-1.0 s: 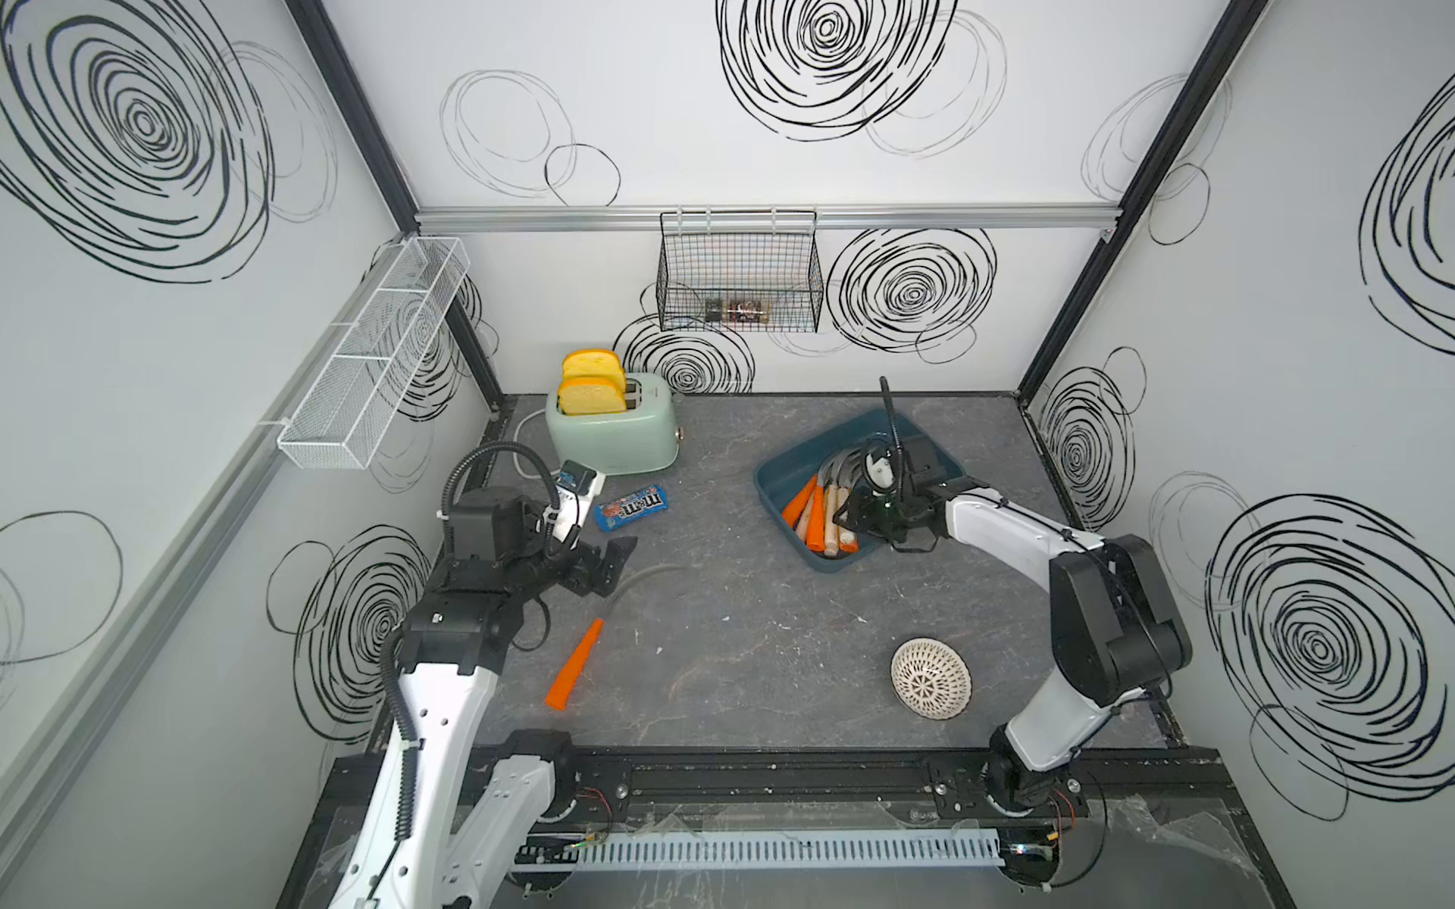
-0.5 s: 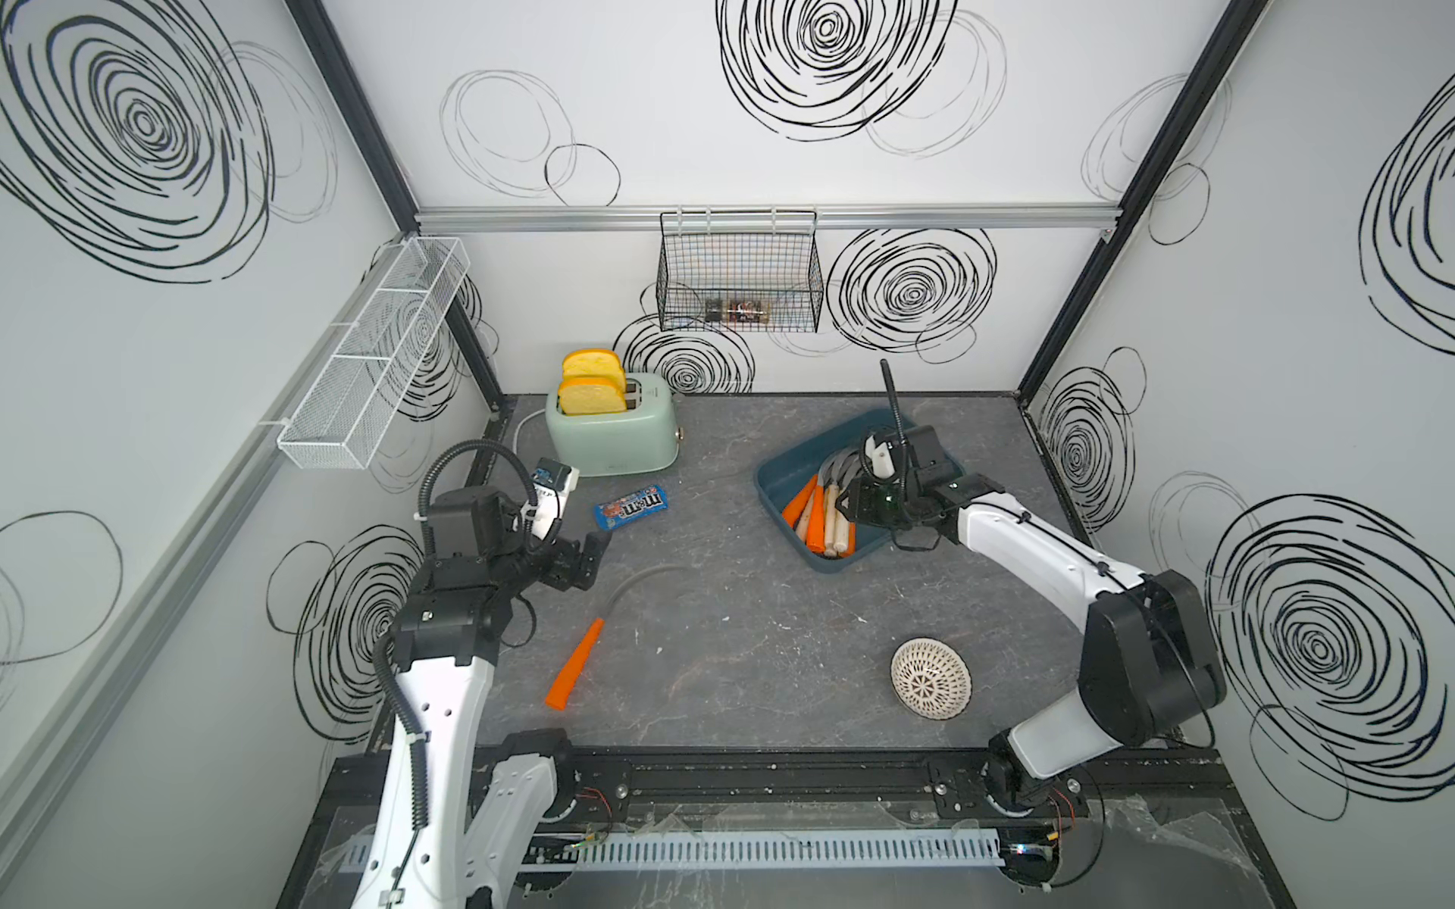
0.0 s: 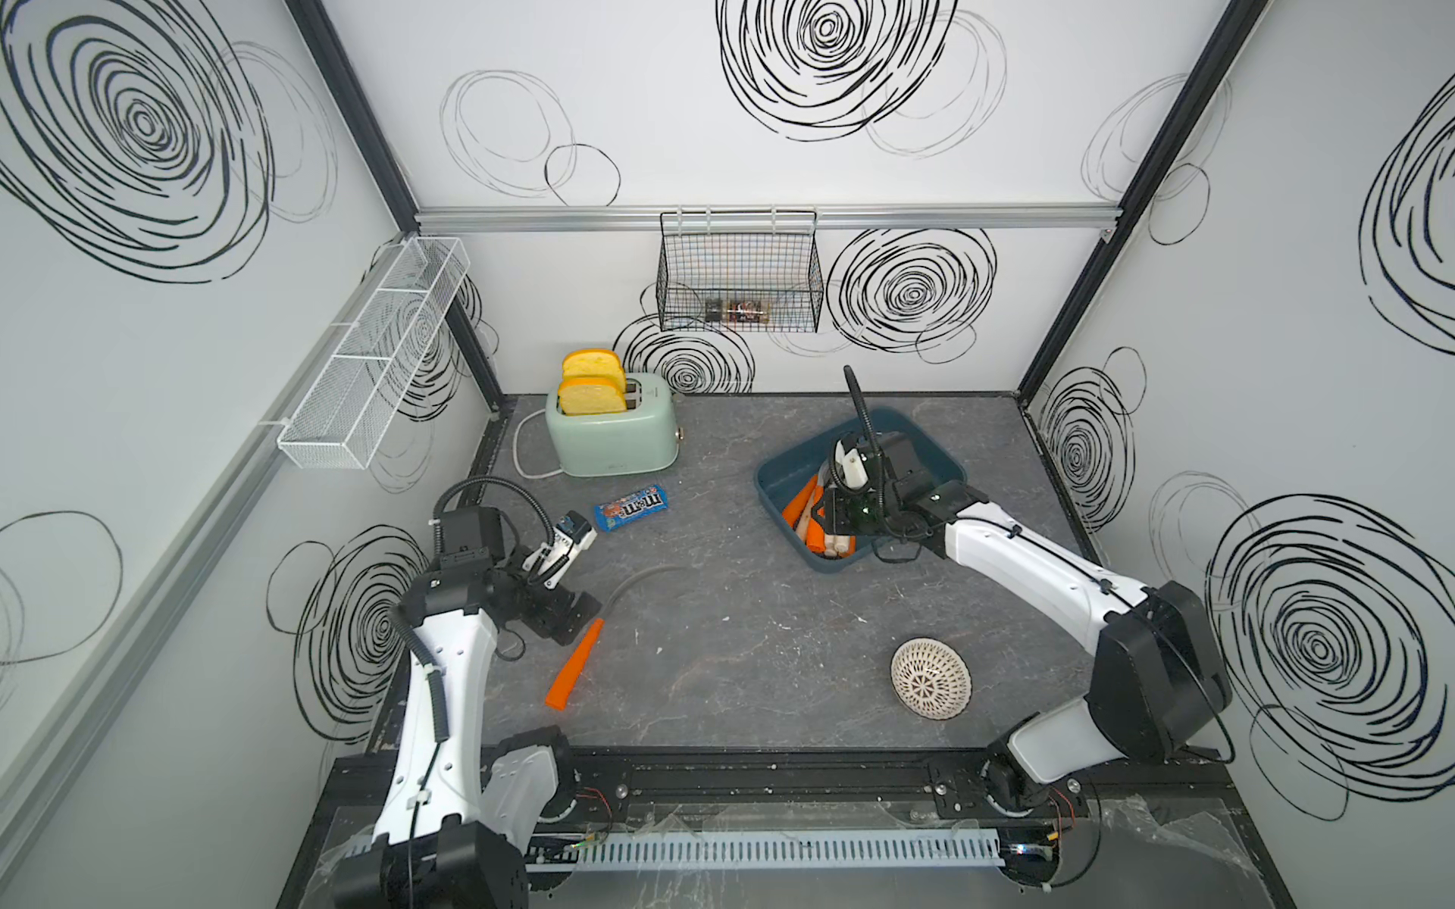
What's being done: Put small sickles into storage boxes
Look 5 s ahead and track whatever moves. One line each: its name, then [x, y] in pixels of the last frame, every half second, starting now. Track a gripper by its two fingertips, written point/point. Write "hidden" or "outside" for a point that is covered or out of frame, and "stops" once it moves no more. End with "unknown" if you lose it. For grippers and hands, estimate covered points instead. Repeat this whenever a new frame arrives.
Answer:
small sickle with orange handle: [603, 625] [603, 625] [603, 625] [603, 625] [601, 625] [598, 625] [596, 623] [599, 613] [607, 592] [649, 549] [732, 495]
robot's left gripper: [553, 572]/[598, 607] [563, 628]/[598, 671] [559, 634]/[593, 674] [556, 647]/[589, 686] [550, 642]/[582, 678] [553, 646]/[578, 674] [560, 653]/[570, 666] [561, 652]/[571, 664] [564, 620]/[575, 632] [607, 571]/[617, 584] [689, 520]/[699, 534]
robot's right gripper: [812, 513]/[830, 514] [813, 517]/[831, 517] [817, 516]/[833, 515] [817, 518]/[833, 517] [818, 517]/[835, 516] [820, 517]/[836, 516] [824, 520]/[841, 519] [828, 517]/[845, 517] [846, 504]/[863, 504] [867, 488]/[885, 488] [901, 478]/[919, 479]

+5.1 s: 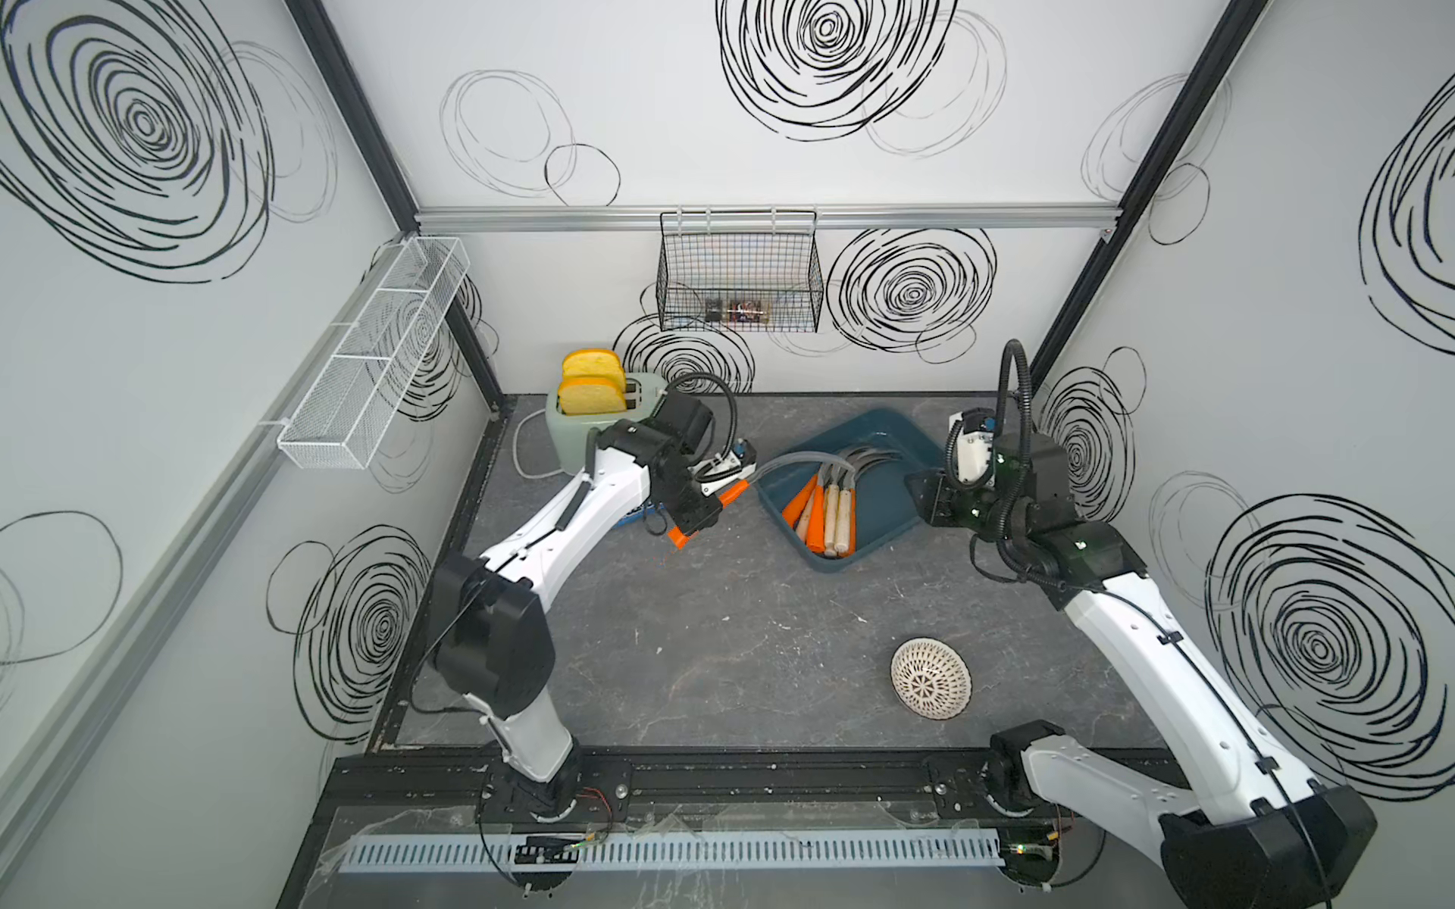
small sickle with orange handle: [750, 484] [827, 450] [837, 460] [850, 470] stops
robot's left gripper: [703, 510]/[712, 524] [786, 468]/[795, 480] [805, 477]/[814, 488] [811, 487]/[820, 498] [811, 488]/[819, 499] [812, 487]/[824, 505] [806, 470]/[834, 511] [782, 392]/[821, 443] [558, 510]/[618, 519] [567, 536]/[619, 538] [578, 517]/[632, 523]
robot's right gripper: [904, 479]/[923, 481] [924, 492]/[944, 494] [924, 498]/[944, 500] [922, 501]/[942, 504] [919, 504]/[939, 506] [917, 505]/[937, 508] [916, 508]/[938, 511] [918, 489]/[970, 499] [960, 489]/[1016, 499] [961, 516]/[1016, 529] [938, 521]/[992, 528]

